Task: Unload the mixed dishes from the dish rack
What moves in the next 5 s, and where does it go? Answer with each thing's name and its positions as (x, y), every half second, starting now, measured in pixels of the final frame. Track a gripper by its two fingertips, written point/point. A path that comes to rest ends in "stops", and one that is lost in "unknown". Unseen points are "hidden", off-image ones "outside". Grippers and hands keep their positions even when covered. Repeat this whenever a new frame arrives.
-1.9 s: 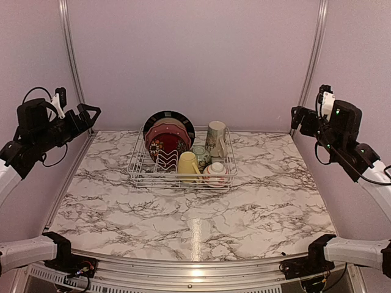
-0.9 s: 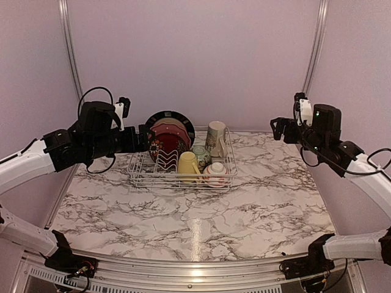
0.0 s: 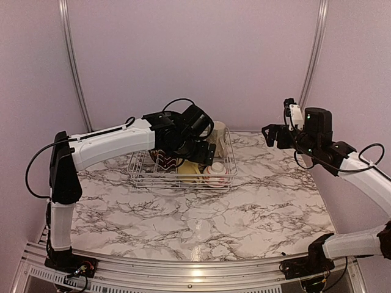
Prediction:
yellow mug: (189, 167) (189, 167) (189, 167) (188, 168) (188, 168) (188, 163) (189, 154) (192, 141) (195, 129) (194, 125) (197, 127)
robot's left gripper: (185, 153)/(210, 158) (177, 154)/(201, 158) (178, 158)/(200, 163) (178, 159)/(198, 164) (179, 159)/(196, 164) (179, 157)/(196, 162) (180, 141)/(198, 145) (178, 129)/(196, 127) (180, 123)/(193, 115) (181, 121)/(191, 111) (185, 123)/(193, 113)
robot's right gripper: (262, 130)/(283, 129) (260, 131)/(282, 131) (260, 131)/(281, 130) (259, 130)/(281, 130) (259, 131)/(280, 130) (257, 132)/(278, 131) (245, 137)/(263, 137) (230, 125)/(236, 132) (217, 122)/(212, 134) (205, 126)/(200, 136) (204, 119)/(202, 123)

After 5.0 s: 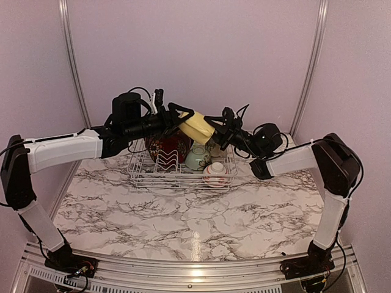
yellow mug: (197, 127) (206, 135) (260, 119) (290, 155) (292, 169) (290, 172) stops
robot's left gripper: (185, 123)/(193, 113) (179, 126)/(191, 113) (139, 125)/(155, 114) (133, 134)/(149, 124) (136, 139)/(152, 129) (138, 142)/(154, 134) (141, 145)/(157, 137) (142, 146)/(160, 139) (142, 146)/(159, 139) (144, 148)/(162, 140) (146, 146)/(164, 137)
robot's right gripper: (204, 119)/(202, 123) (214, 124)/(214, 125) (260, 113)/(260, 113) (285, 161)/(286, 161) (284, 165)/(285, 165) (281, 171)/(282, 171) (277, 165)/(285, 166) (281, 150)/(291, 151) (242, 133)/(252, 131) (218, 145)/(228, 141) (215, 142)/(224, 139)

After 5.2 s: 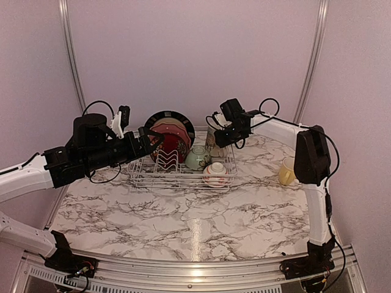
tall patterned cream mug: (216, 139) (215, 139) (212, 139) (211, 139) (213, 135) (216, 123) (217, 113) (215, 113) (208, 116) (203, 118) (202, 118)
robot's left gripper: (146, 146)/(164, 137) (145, 146)/(163, 137) (146, 146)/(164, 137) (145, 145)/(163, 137) (145, 145)/(163, 137) (145, 144)/(163, 135) (169, 130)/(182, 118) (187, 124)/(193, 107) (189, 118)/(191, 105) (190, 114)/(190, 104) (190, 112)/(189, 107)
robot's right gripper: (216, 143)/(224, 141) (217, 145)/(223, 143) (214, 146)/(221, 144) (217, 148)/(219, 147) (218, 145)/(221, 144) (221, 139)/(223, 139) (218, 125)/(220, 126) (217, 128)/(218, 130) (208, 130)/(208, 131) (203, 132)/(203, 133) (202, 133)/(202, 134)

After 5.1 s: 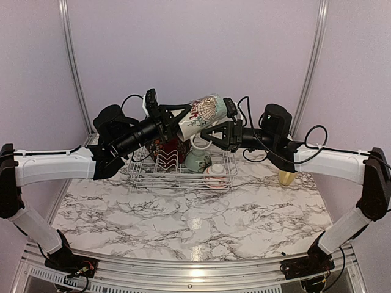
tall patterned cream mug: (202, 118) (197, 123) (189, 137) (182, 154) (177, 167) (180, 163) (180, 156) (176, 152) (182, 141) (221, 117) (255, 132)
robot's left gripper: (190, 110)/(189, 108) (187, 115)/(187, 113) (182, 131)/(183, 129) (180, 142)/(180, 140) (174, 155)/(175, 153) (173, 151)/(173, 148) (171, 146)/(171, 143) (170, 141)/(170, 135) (157, 141)/(156, 114) (135, 129)/(138, 103) (134, 124)/(140, 101)
robot's right gripper: (201, 133)/(201, 135) (200, 133)/(201, 137) (214, 125)/(223, 126) (193, 170)/(209, 152) (184, 182)/(197, 160) (179, 189)/(191, 166) (176, 170)/(182, 160) (178, 163)/(181, 159) (192, 148)/(194, 144) (234, 122)/(238, 120) (272, 156)/(276, 155)

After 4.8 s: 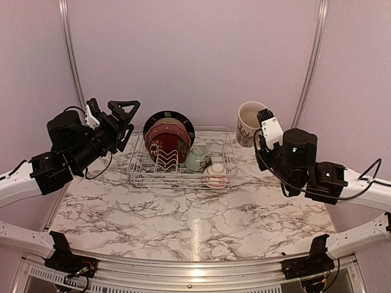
tall patterned cream mug: (252, 125) (259, 142) (265, 159) stops
robot's left gripper: (132, 126)/(138, 103) (138, 125)/(145, 103) (138, 124)/(145, 102) (138, 125)/(143, 102) (138, 125)/(144, 103) (139, 125)/(144, 102) (139, 125)/(144, 102) (138, 128)/(146, 108) (128, 143)/(140, 125) (127, 148)/(141, 132) (128, 149)/(142, 132)
robot's right gripper: (261, 136)/(265, 134) (282, 164)/(286, 164) (273, 165)/(276, 164) (273, 161)/(277, 161) (272, 162)/(275, 162) (269, 156)/(278, 156) (272, 148)/(283, 148) (266, 145)/(280, 144) (221, 137)/(234, 133) (190, 143)/(200, 139) (177, 148)/(186, 146)

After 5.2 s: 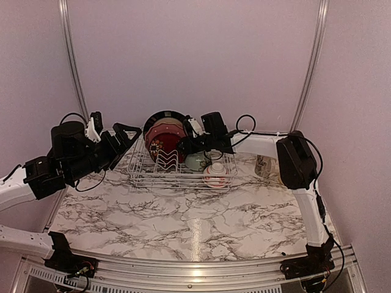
red floral plate: (168, 150) (168, 149) (164, 148) (163, 147) (158, 145) (161, 142) (173, 140) (186, 138) (189, 135) (179, 137) (176, 141)
robot's left gripper: (127, 148)/(140, 131) (125, 147)/(138, 130) (125, 148)/(138, 131) (124, 148)/(137, 131) (123, 150)/(136, 133) (123, 151)/(136, 134) (125, 152)/(139, 136) (134, 152)/(144, 135) (158, 153)/(162, 139) (163, 140)/(164, 135) (158, 145)/(161, 140)
robot's right gripper: (176, 147)/(185, 145) (178, 150)/(183, 148) (177, 146)/(179, 146) (172, 145)/(177, 142) (166, 147)/(170, 144) (171, 146)/(171, 145) (180, 127)/(180, 127) (200, 139)/(201, 139) (201, 143)/(201, 143) (193, 145)/(193, 145) (192, 150)/(192, 150)

